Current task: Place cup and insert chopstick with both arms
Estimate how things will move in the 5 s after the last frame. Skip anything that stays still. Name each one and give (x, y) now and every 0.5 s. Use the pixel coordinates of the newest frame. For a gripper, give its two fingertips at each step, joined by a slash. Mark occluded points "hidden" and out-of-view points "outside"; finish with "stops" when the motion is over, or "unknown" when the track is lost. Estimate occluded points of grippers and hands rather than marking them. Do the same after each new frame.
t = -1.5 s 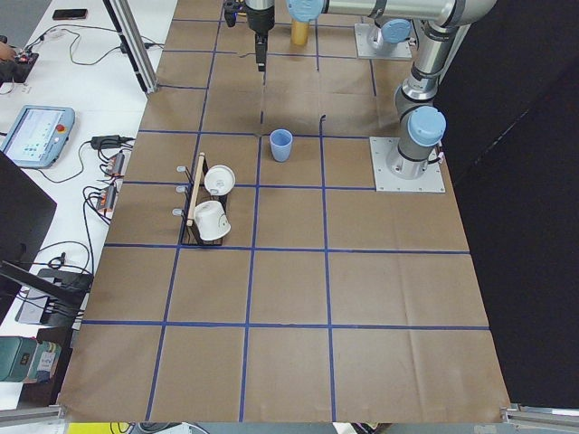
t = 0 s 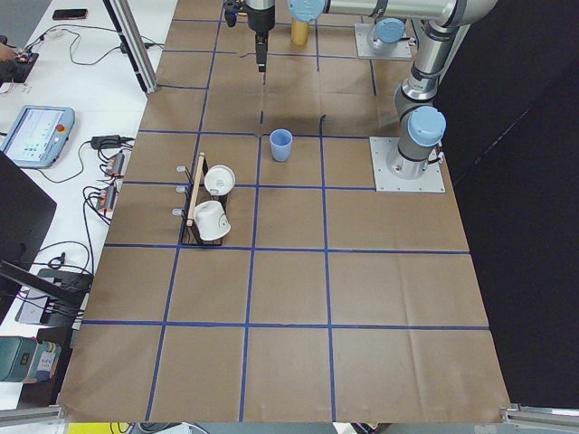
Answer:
robot's left gripper: (263, 70)/(264, 53) (263, 70)/(264, 53) (263, 70)/(264, 53) (263, 71)/(263, 53) (262, 74)/(262, 56) (269, 96)/(270, 77) (273, 126)/(272, 106) (280, 147)/(278, 128) (287, 155)/(285, 136) (286, 156)/(285, 142) (284, 149)/(284, 148)
robot's right gripper: (315, 12)/outside (316, 10)/(315, 5) (317, 10)/(317, 9) (316, 9)/(315, 7) (311, 2)/(311, 0) outside outside outside outside outside outside

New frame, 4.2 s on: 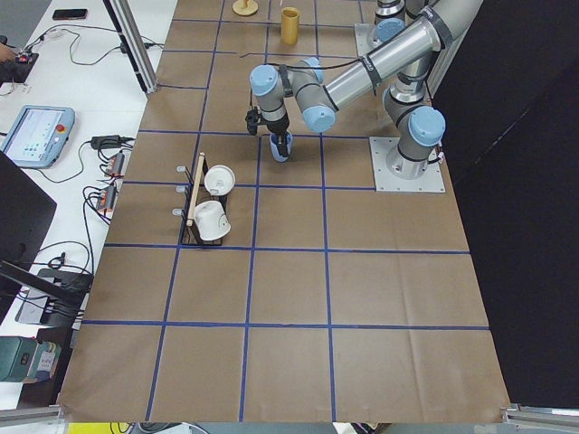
light blue cup: (281, 146) (282, 145) (276, 133) (269, 115) (268, 102) (268, 88) (268, 80) stops
robot's left gripper: (287, 157)/(285, 138) (286, 154)/(285, 146) (281, 144)/(281, 143) (266, 108)/(266, 107) (265, 84)/(265, 84) (270, 86)/(270, 85) (267, 86)/(267, 76) (257, 68)/(257, 51) (264, 66)/(264, 48) stops

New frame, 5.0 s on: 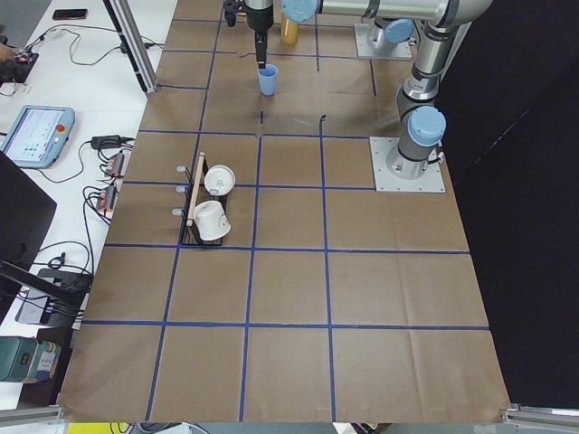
pink chopstick: (287, 14) (285, 19) (280, 24) (273, 29) (272, 33) (273, 36) (274, 38) (274, 39) (275, 42) (274, 58) (273, 63)
robot's right gripper: outside outside (280, 1)/(281, 1) (276, 7)/(277, 7) (275, 14)/(276, 13) (276, 18)/(277, 17) stops

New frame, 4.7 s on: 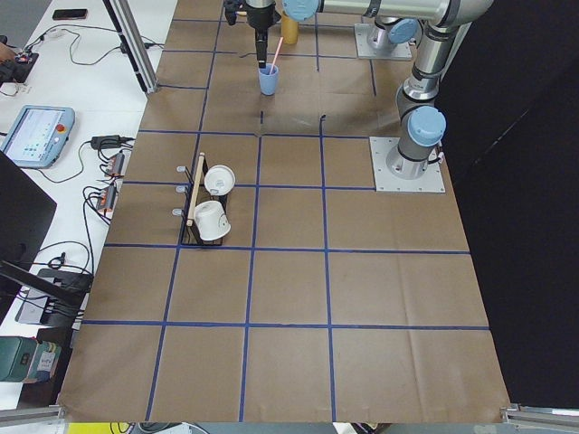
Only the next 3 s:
robot's right gripper: (277, 23)/(281, 19) (276, 19)/(279, 16) (273, 12)/(275, 9) (279, 15)/(281, 12) (280, 13)/(281, 9) (274, 9)/(275, 0) outside

